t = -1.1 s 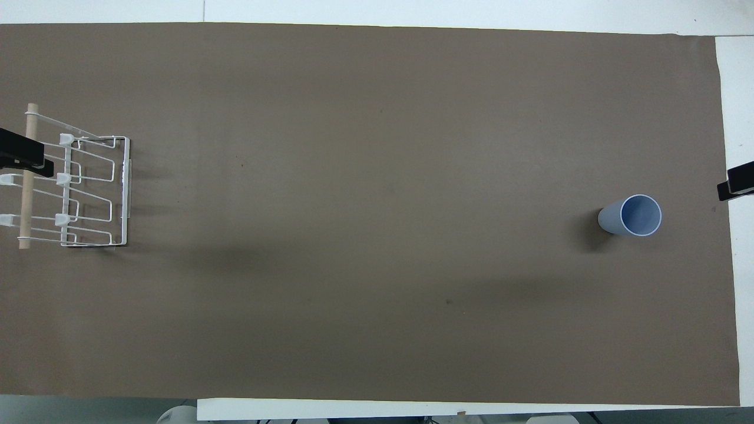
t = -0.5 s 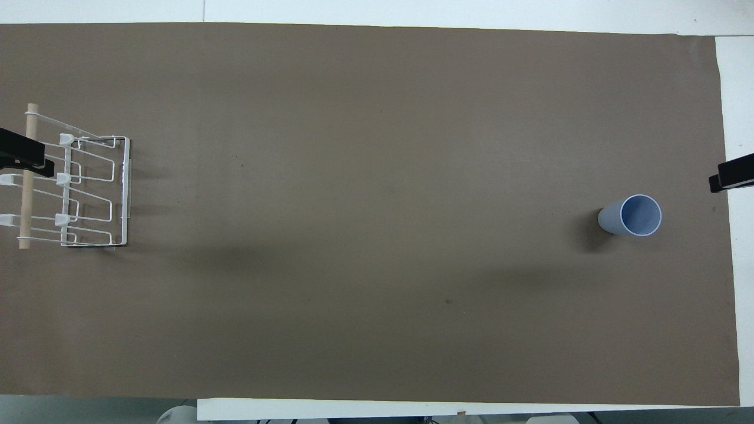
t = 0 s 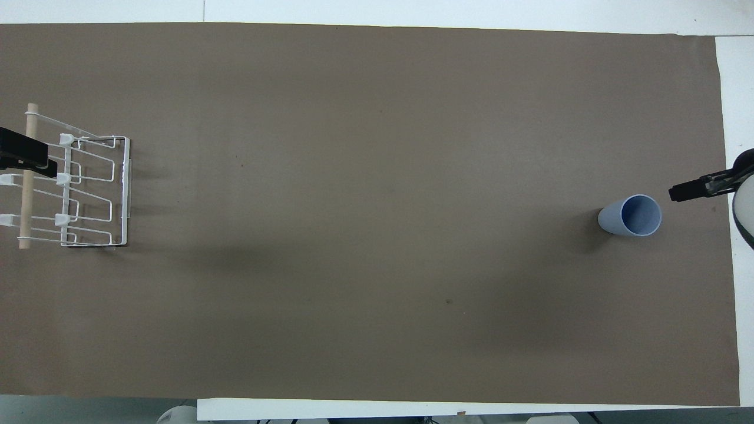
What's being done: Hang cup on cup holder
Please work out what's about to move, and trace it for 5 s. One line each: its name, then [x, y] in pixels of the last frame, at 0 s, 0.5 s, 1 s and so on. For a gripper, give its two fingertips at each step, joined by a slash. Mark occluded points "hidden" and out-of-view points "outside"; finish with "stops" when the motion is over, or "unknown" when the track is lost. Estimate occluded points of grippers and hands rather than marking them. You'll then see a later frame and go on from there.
blue plastic cup: [630, 216] [630, 216] [631, 216] [627, 215] [586, 200] [447, 183] [328, 193] [292, 197] [295, 195] [290, 193] [203, 177]
robot's left gripper: [48, 169]/outside [48, 169]/outside [48, 169]/outside [47, 169]/outside [63, 157]/[7, 188] [156, 124]/[127, 183] [248, 145]/[236, 210] [270, 162]/[262, 221] [287, 173]/[280, 222] [287, 176]/[281, 218] [185, 155]/[178, 195]
robot's right gripper: [726, 181]/[676, 193] [691, 197]/[648, 207] [668, 209]/[639, 217] [650, 214]/[648, 215] [600, 196]/[598, 197] [456, 185]/[455, 185] [336, 201]/[334, 200] [316, 212]/[314, 211] [317, 211]/[315, 210] [319, 210]/[315, 207] [469, 158]/[436, 140]

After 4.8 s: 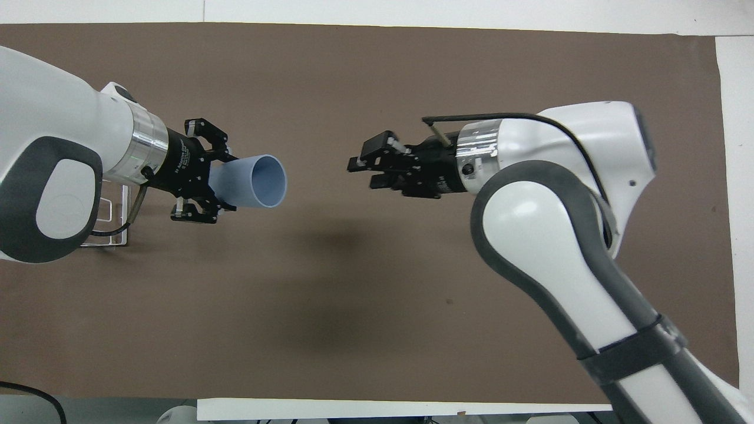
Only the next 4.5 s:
blue plastic cup: [249, 181] [138, 170] hidden hidden [44, 126] [85, 146] hidden [87, 150] stops
robot's left gripper: [234, 164]/[229, 205] [117, 144]/[103, 184] [12, 93]/outside [24, 97]/[15, 138] [30, 110]/[23, 149] [22, 104]/[15, 154] outside outside [4, 123]/outside [56, 170]/outside
robot's right gripper: [373, 182]/[353, 167] [593, 164]/[543, 150] outside/[711, 180] outside/[691, 186] outside/[694, 188] outside/[689, 190] outside/[689, 191] outside/[684, 193] stops

